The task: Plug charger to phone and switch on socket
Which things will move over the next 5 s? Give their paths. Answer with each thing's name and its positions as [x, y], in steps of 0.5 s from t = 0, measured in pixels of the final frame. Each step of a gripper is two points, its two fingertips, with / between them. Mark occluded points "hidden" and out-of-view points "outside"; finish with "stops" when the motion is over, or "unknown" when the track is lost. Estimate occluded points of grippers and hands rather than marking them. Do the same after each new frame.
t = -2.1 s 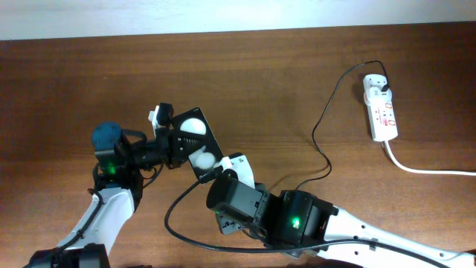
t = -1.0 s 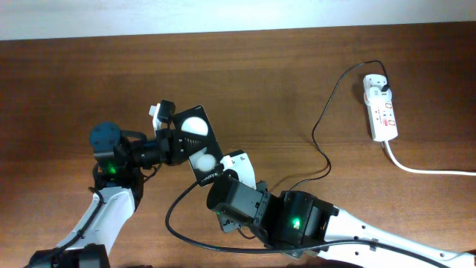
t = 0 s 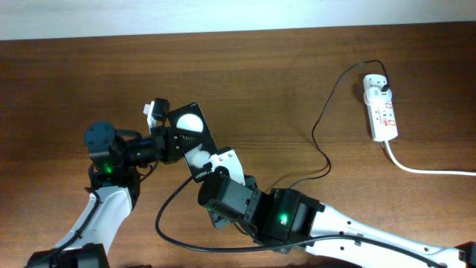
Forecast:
black smartphone: [194, 141] [197, 136] [210, 121] [238, 111] [253, 117] [256, 123] [256, 126] [256, 126] [254, 126] [258, 127] [258, 127]
black charger cable: [304, 152] [305, 149] [311, 145] [318, 146] [321, 149] stops
robot's left gripper: [206, 139]/[206, 138] [209, 137]/[209, 137] [207, 123]/[207, 123] [257, 100]/[258, 100] [263, 117]/[263, 117] [260, 120]/[262, 120] [262, 124]/[266, 121] [259, 125]/[267, 121] [254, 124]/[267, 122] [249, 122]/[273, 119] [240, 130]/[267, 123]
robot's right gripper: [214, 189]/[215, 189] [217, 189]/[237, 180] [272, 153]/[302, 151] [326, 168]/[359, 169] [326, 170]/[362, 171] [330, 170]/[367, 172] [330, 170]/[367, 173] [330, 171]/[367, 173] [331, 170]/[368, 173] [333, 171]/[371, 174] [334, 172]/[372, 175]

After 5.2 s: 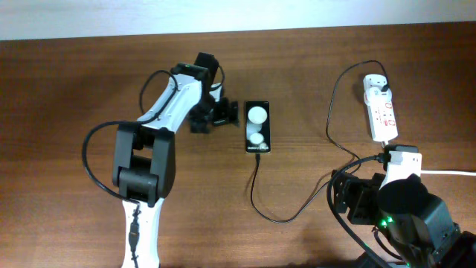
robot's left gripper: [212, 131]/[241, 124] [160, 110]/[199, 105] [81, 119]/[131, 103] [28, 159]/[83, 129] [25, 267]/[82, 234] outside outside outside [63, 229]/[104, 208] [97, 182]/[129, 165] [106, 179]/[137, 163]
robot's right gripper: [334, 173]/[372, 175] [331, 173]/[375, 176] [318, 169]/[364, 172] [317, 168]/[362, 171] [317, 170]/[363, 172] [307, 168]/[352, 169] [306, 167]/[352, 169] [306, 166]/[351, 168] [306, 166]/[351, 168] [308, 169]/[353, 171] [309, 171]/[354, 172]

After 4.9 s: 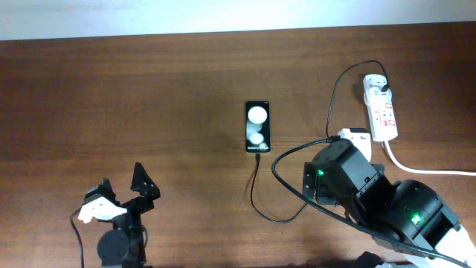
robot's left gripper: [107, 180]/[137, 164] [106, 179]/[138, 164] [106, 179]/[138, 164] [105, 179]/[140, 164] [117, 171]/[158, 170] stops
robot's right gripper: [309, 171]/[354, 172] [309, 171]/[354, 172] [309, 170]/[354, 172] [310, 172]/[356, 174] [309, 170]/[351, 171] [358, 156]/[358, 156] [396, 113]/[396, 114] [398, 102]/[398, 102] [390, 107]/[390, 107] [389, 103]/[389, 103] [387, 103]/[388, 103]

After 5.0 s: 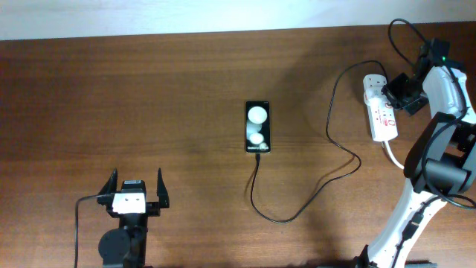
robot's right gripper: [387, 103]/[388, 103] [385, 107]/[385, 107] [414, 93]/[414, 93] [370, 64]/[370, 64] [319, 67]/[362, 67] [320, 73]/[364, 73] [321, 79]/[366, 78] [329, 124]/[373, 122] [339, 153]/[380, 152] [332, 162]/[371, 156] [331, 159]/[369, 155]

